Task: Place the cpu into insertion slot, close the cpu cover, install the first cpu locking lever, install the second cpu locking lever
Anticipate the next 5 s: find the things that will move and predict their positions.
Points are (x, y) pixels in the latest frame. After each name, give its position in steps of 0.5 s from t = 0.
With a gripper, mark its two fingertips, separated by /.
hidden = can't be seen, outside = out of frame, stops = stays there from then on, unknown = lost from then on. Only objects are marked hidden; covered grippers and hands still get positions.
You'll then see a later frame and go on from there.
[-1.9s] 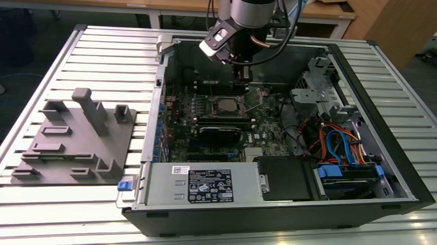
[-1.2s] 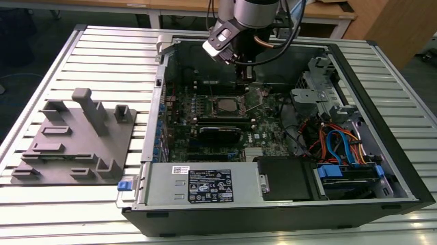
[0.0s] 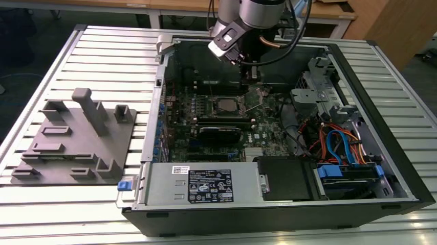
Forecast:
gripper: (242, 93)/(242, 93) (242, 93)/(242, 93) (243, 93)/(243, 93) (244, 93)/(244, 93) (245, 93)/(245, 93) (248, 94)/(248, 93) (248, 94)/(248, 93) stops

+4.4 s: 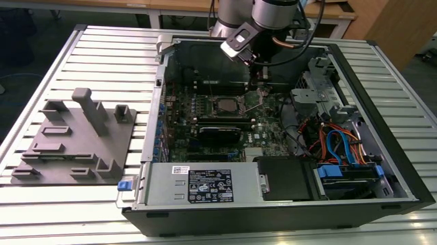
gripper: (251, 94)/(251, 94) (252, 94)/(252, 94) (252, 94)/(252, 94) (254, 94)/(254, 94) (257, 95)/(257, 95) (260, 96)/(260, 96) (264, 97)/(264, 96) (265, 97)/(265, 97) stops

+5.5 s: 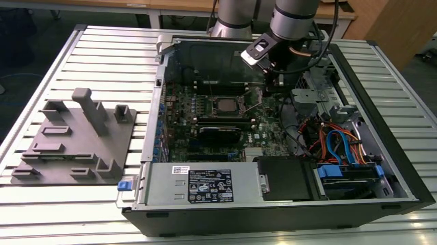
metal cpu locking lever: (254, 101) (254, 101) (253, 101) (253, 101) (252, 100) (251, 99) (249, 98) stops
gripper: (265, 99)/(265, 99) (264, 99)/(264, 99) (264, 99)/(264, 99) (264, 99)/(264, 99) (262, 99)/(262, 99) (260, 98)/(260, 98) (257, 98)/(257, 98) (255, 98)/(255, 98) stops

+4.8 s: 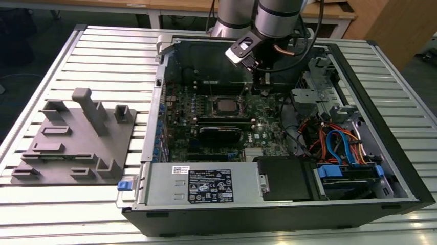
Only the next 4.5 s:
metal cpu locking lever: (246, 97) (245, 97) (244, 97) (243, 97) (242, 97) (241, 98) (240, 98) (235, 103) (230, 107) (229, 110)

